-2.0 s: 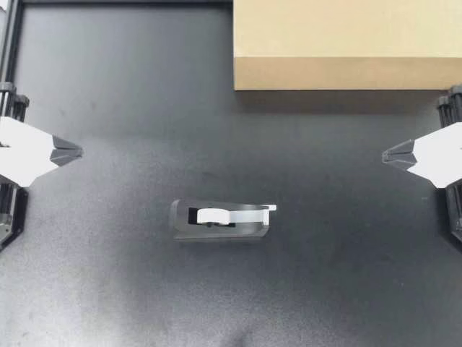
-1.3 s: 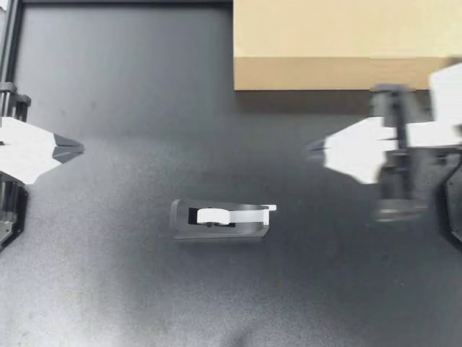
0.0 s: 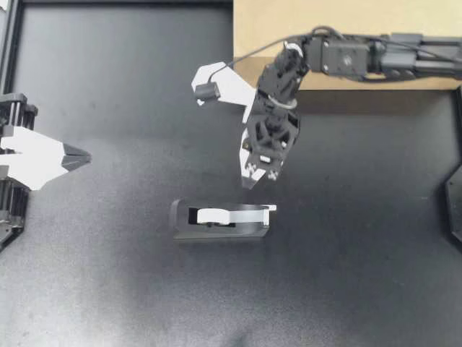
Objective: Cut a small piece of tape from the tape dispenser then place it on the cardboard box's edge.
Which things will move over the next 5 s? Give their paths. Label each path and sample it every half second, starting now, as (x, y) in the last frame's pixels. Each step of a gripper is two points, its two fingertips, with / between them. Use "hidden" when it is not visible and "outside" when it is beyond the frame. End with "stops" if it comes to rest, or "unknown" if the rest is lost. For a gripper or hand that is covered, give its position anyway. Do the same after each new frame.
small piece of translucent tape: (250, 216) (250, 216) (250, 216) (250, 215) (250, 214) (258, 215) (275, 217) (284, 217) (288, 216) (258, 169) (227, 160)
robot's left gripper: (75, 158)/(75, 158) (76, 159)/(76, 159) (76, 160)/(76, 160) (76, 160)/(76, 160) (76, 160)/(76, 160) (76, 160)/(76, 160) (76, 160)/(76, 160) (76, 160)/(76, 160) (78, 161)/(78, 161) (116, 158)/(116, 166) (156, 148)/(156, 181)
robot's right gripper: (246, 184)/(246, 183) (244, 197)/(249, 179) (244, 219)/(249, 202) (247, 224)/(251, 210) (245, 216)/(246, 214) (247, 214)/(247, 212) (272, 218)/(272, 216) (278, 217)/(279, 215) (285, 218)/(286, 217) (256, 165)/(256, 162) (225, 155)/(225, 153)

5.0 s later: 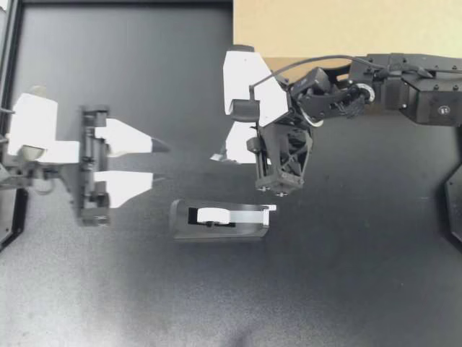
small piece of translucent tape: (227, 160) (215, 160) (211, 161) (213, 162) (214, 164) (216, 151) (231, 99) (243, 57) (239, 54) stops
robot's left gripper: (156, 148)/(156, 181) (181, 147)/(182, 181) (186, 152)/(187, 174) (189, 164)/(189, 165) (188, 164)/(188, 165) (191, 157)/(191, 158) (213, 76)/(213, 76) (227, 63)/(227, 63) (223, 56)/(223, 56) (224, 59)/(225, 59) (224, 60)/(224, 60)
robot's right gripper: (225, 155)/(225, 153) (210, 155)/(210, 152) (208, 156)/(207, 154) (209, 158)/(209, 156) (207, 166)/(208, 150) (215, 157)/(219, 127) (268, 84)/(277, 60) (276, 48)/(276, 48) (258, 43)/(258, 43) (254, 48)/(254, 48) (248, 43)/(248, 43)

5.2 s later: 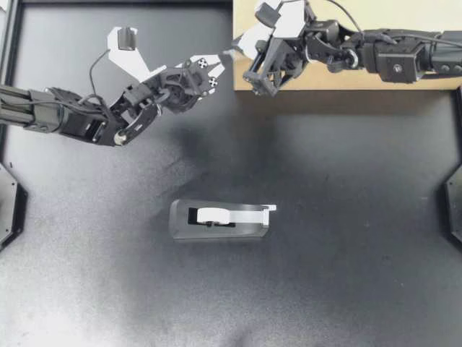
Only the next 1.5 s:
robot's left gripper: (224, 60)/(225, 60) (218, 61)/(229, 57) (216, 75)/(227, 82) (185, 114)/(192, 139)
robot's right gripper: (244, 40)/(244, 40) (244, 39)/(244, 39) (234, 41)/(234, 41) (245, 126)/(245, 126)

